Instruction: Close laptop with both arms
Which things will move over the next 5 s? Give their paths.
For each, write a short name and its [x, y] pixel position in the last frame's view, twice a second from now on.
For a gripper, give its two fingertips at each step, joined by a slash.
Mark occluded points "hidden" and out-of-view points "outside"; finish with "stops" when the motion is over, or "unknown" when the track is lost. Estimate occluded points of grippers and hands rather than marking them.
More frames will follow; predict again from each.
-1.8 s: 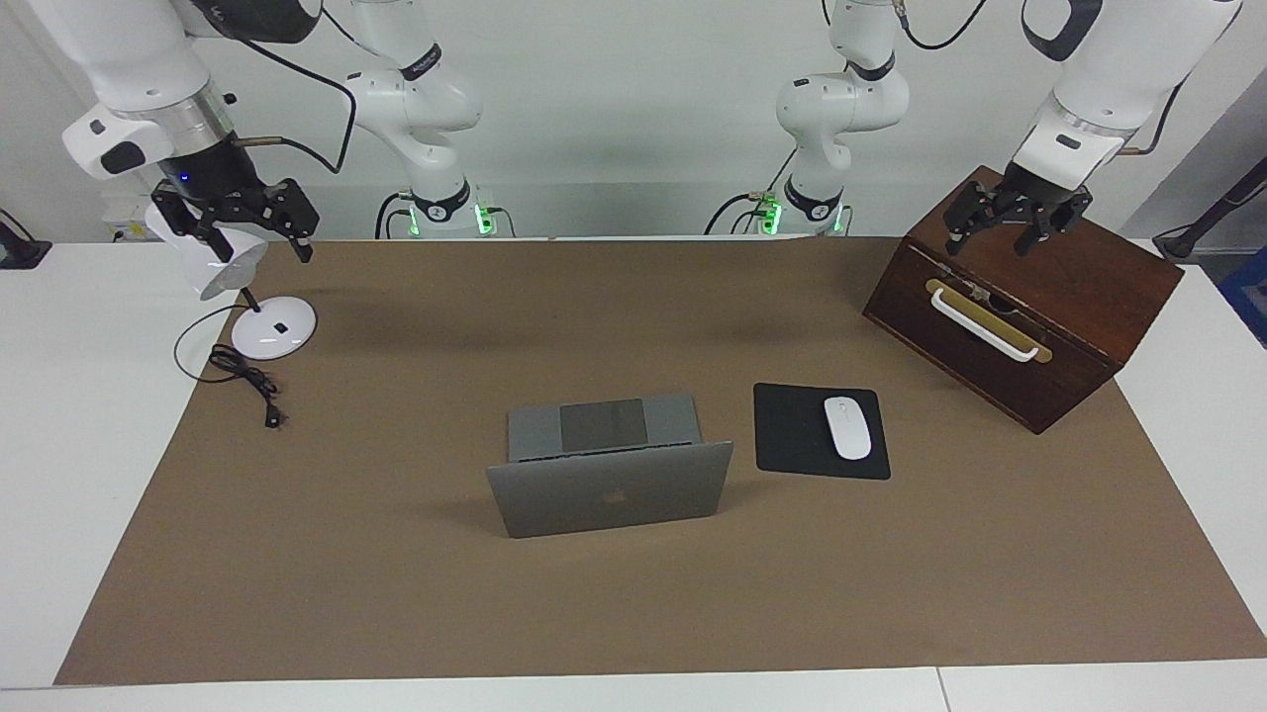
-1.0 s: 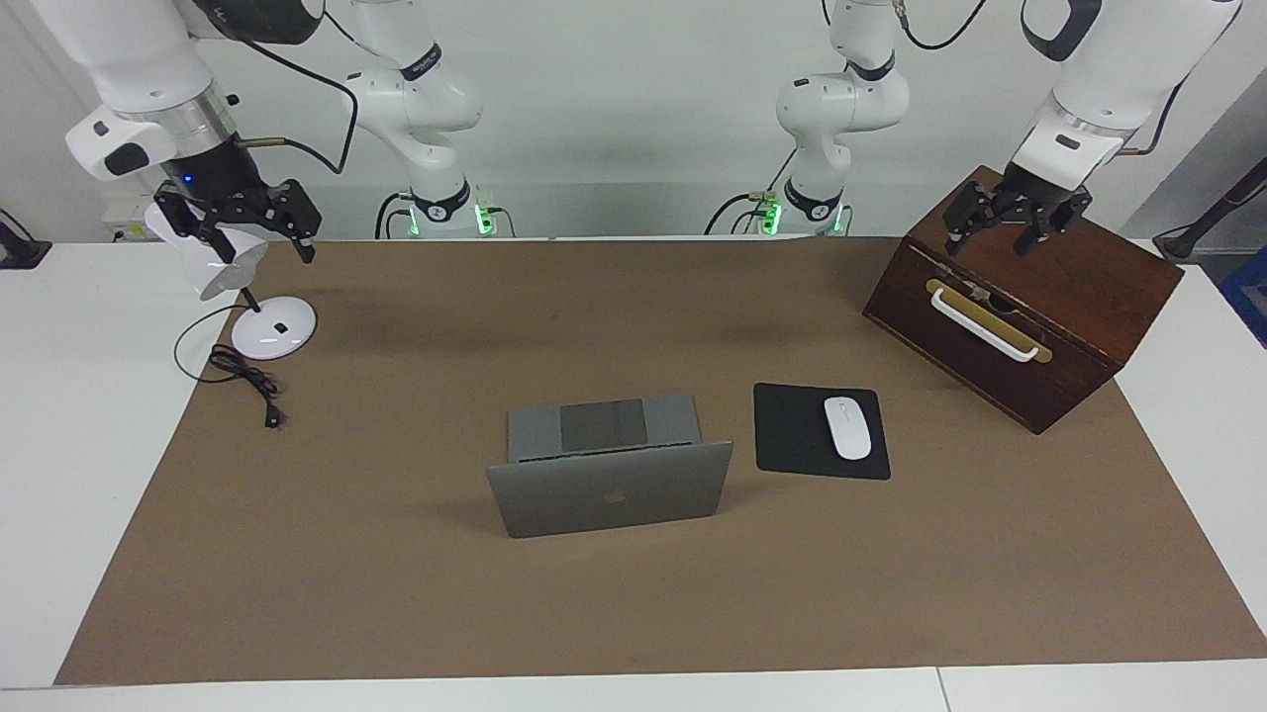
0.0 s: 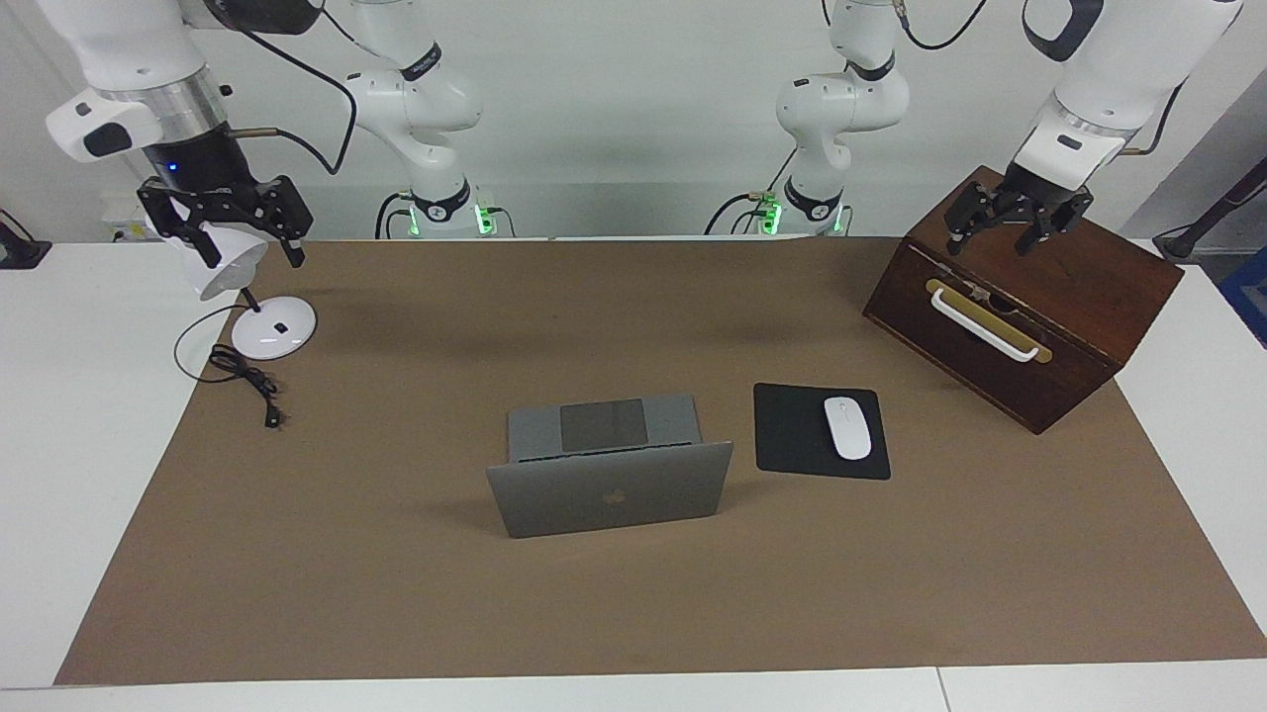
robot's left gripper: [957, 249]/[1020, 248] [957, 249]/[1020, 248] [961, 250]/[1019, 249] [977, 258]/[982, 258] [910, 295]/[911, 295] [826, 317]/[827, 317] [755, 338]/[756, 338] [707, 361]/[708, 362] [693, 380]/[694, 381] [687, 392]/[687, 392] [682, 403]/[683, 403]
robot's right gripper: [217, 264]/[295, 263] [227, 318]/[316, 317] [328, 400]/[411, 406] [411, 424]/[449, 430] [459, 422]/[459, 422] [478, 419]/[479, 419] [520, 435]/[521, 435] [519, 466]/[520, 466] [528, 478]/[528, 478] [561, 503]/[562, 503] [578, 527]/[579, 527]

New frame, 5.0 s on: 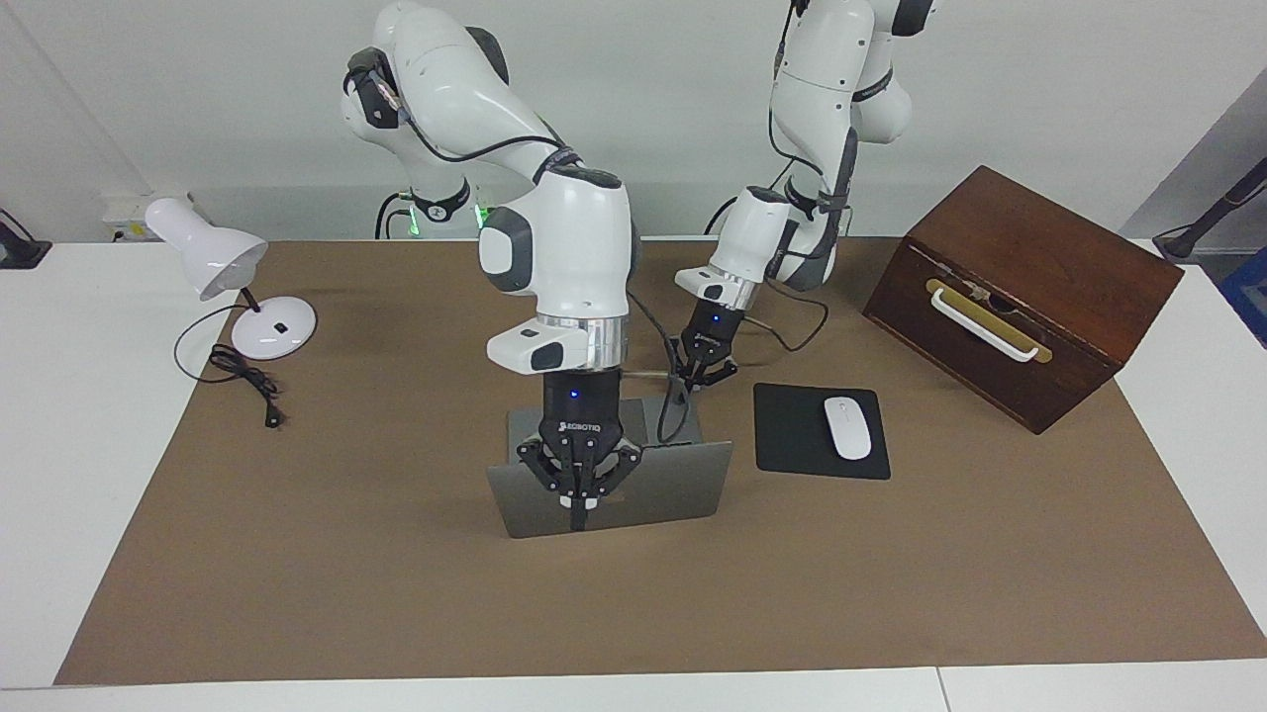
robot's right gripper: [578, 527]/[579, 527] [593, 534]/[594, 535] [613, 539]/[613, 539] [621, 534]/[622, 535] [626, 535]/[626, 535] [642, 526]/[643, 526] [663, 509]/[664, 509] [658, 501]/[659, 501] [632, 475]/[632, 475] [616, 455]/[617, 456] [618, 452]/[619, 452]

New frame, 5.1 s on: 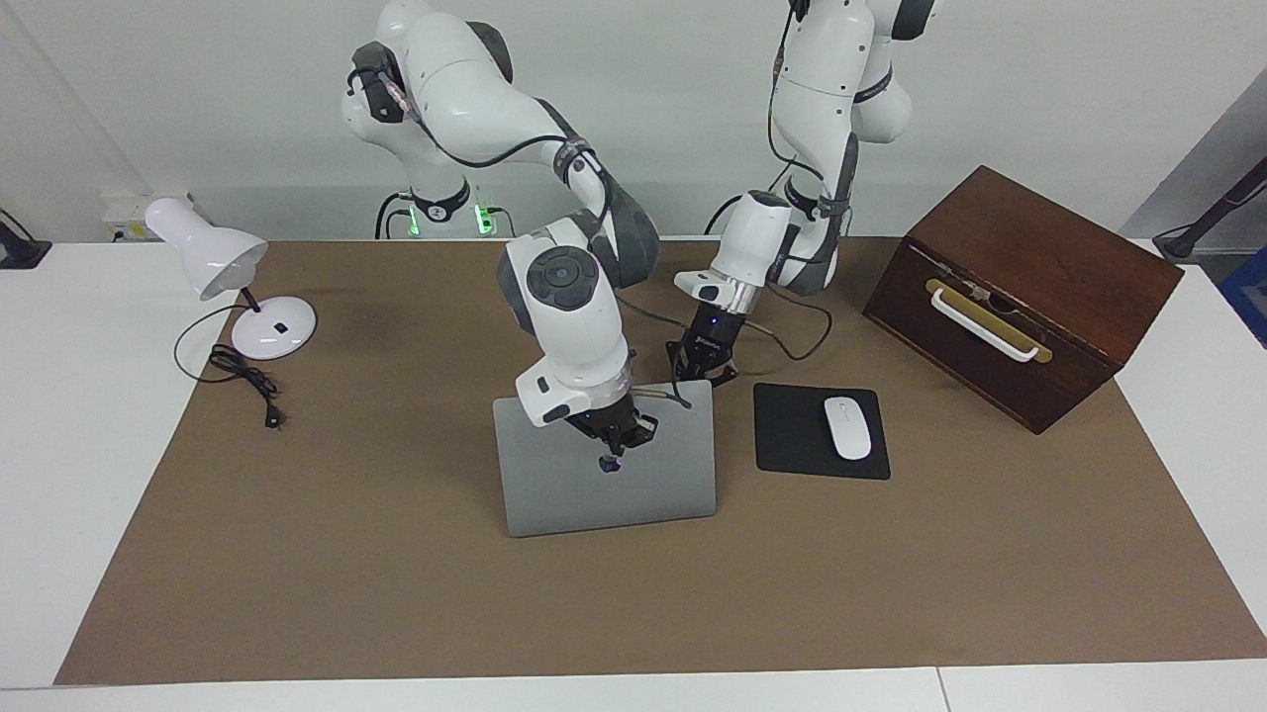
robot's left gripper: [684, 407]/[684, 407] [684, 407]/[684, 407] [684, 407]/[684, 407] [684, 407]/[684, 407] [684, 407]/[684, 407] [684, 407]/[685, 407] [684, 407]/[685, 407] [687, 409]/[688, 409] [691, 409]/[692, 409] [712, 402]/[712, 402] [744, 360]/[745, 360]
robot's right gripper: [618, 451]/[619, 451] [612, 441]/[613, 441] [611, 434]/[612, 434] [606, 431]/[607, 431] [608, 428]/[609, 428] [608, 428]/[609, 428] [607, 422]/[608, 423] [602, 400]/[602, 400] [512, 363]/[513, 363] [362, 353]/[421, 352] [245, 346]/[333, 340]

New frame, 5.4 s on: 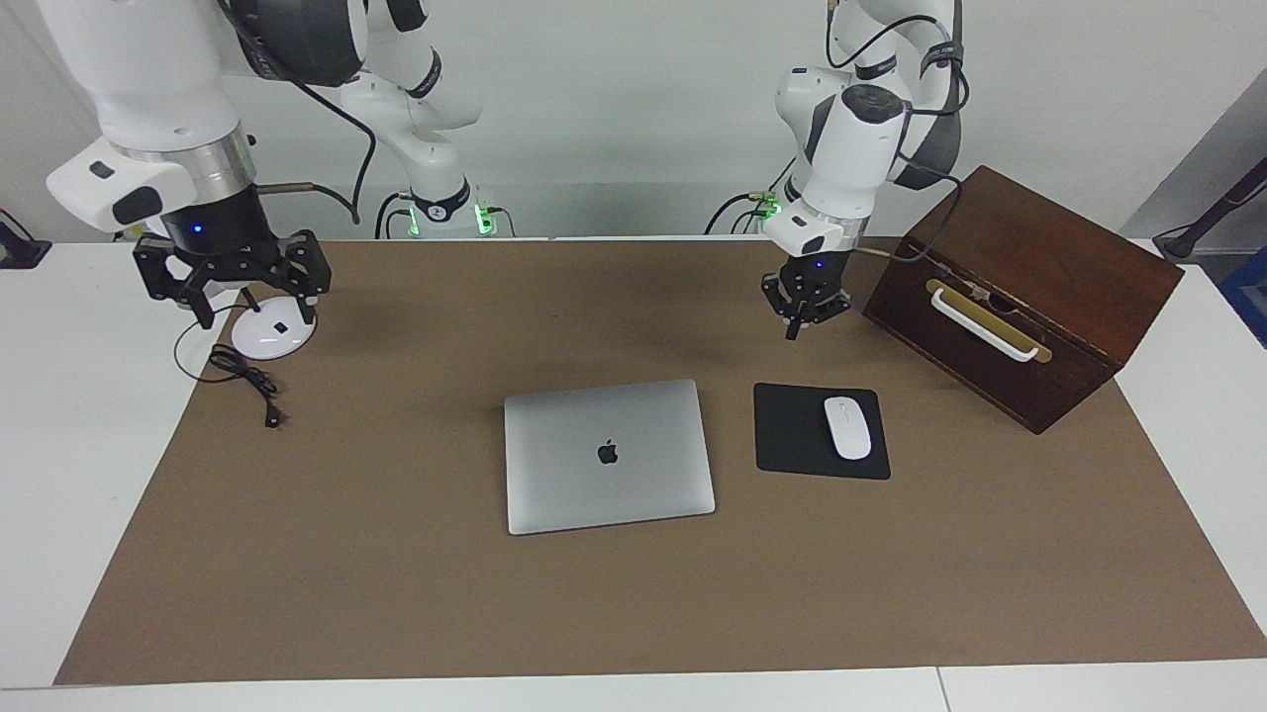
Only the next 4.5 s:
robot's left gripper: [792, 337]/[792, 337] [879, 324]/[880, 324] [965, 303]/[965, 303] [995, 279]/[1032, 279] [982, 273]/[1049, 274] [973, 274]/[1038, 273] stops
robot's right gripper: [212, 322]/[306, 318] [194, 298]/[280, 296] [205, 265]/[286, 266] [209, 265]/[290, 265] [212, 265]/[292, 265] [224, 264]/[303, 262] [227, 261]/[305, 258] stops

